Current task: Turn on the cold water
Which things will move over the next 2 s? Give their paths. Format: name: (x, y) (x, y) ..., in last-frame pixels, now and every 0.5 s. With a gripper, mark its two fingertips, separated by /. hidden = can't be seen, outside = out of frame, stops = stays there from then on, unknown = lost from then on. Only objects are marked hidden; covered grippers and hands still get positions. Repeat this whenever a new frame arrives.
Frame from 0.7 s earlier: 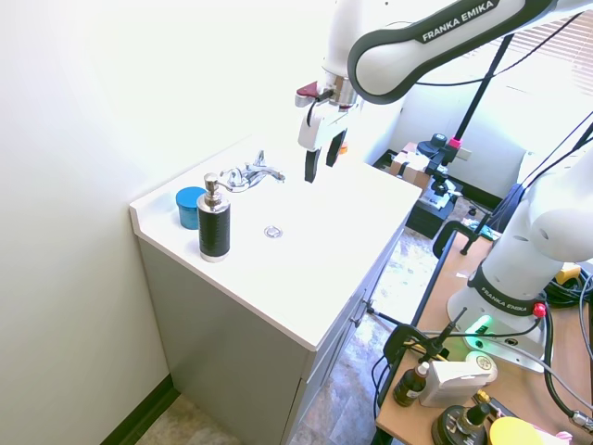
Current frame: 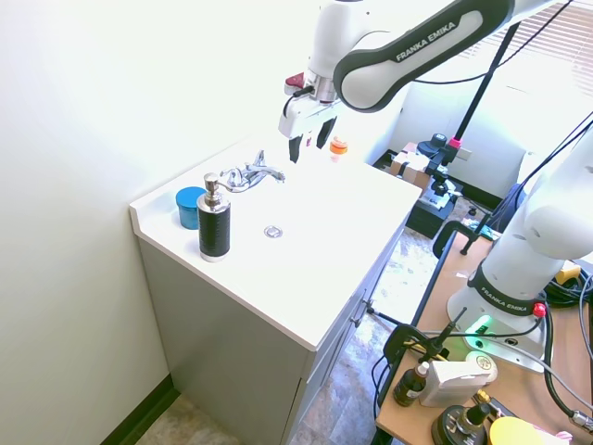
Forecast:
robot gripper: (295, 162)/(320, 148) (277, 153)/(303, 140) (260, 144)/(286, 132) (264, 148)/(290, 137) (271, 153)/(297, 144)

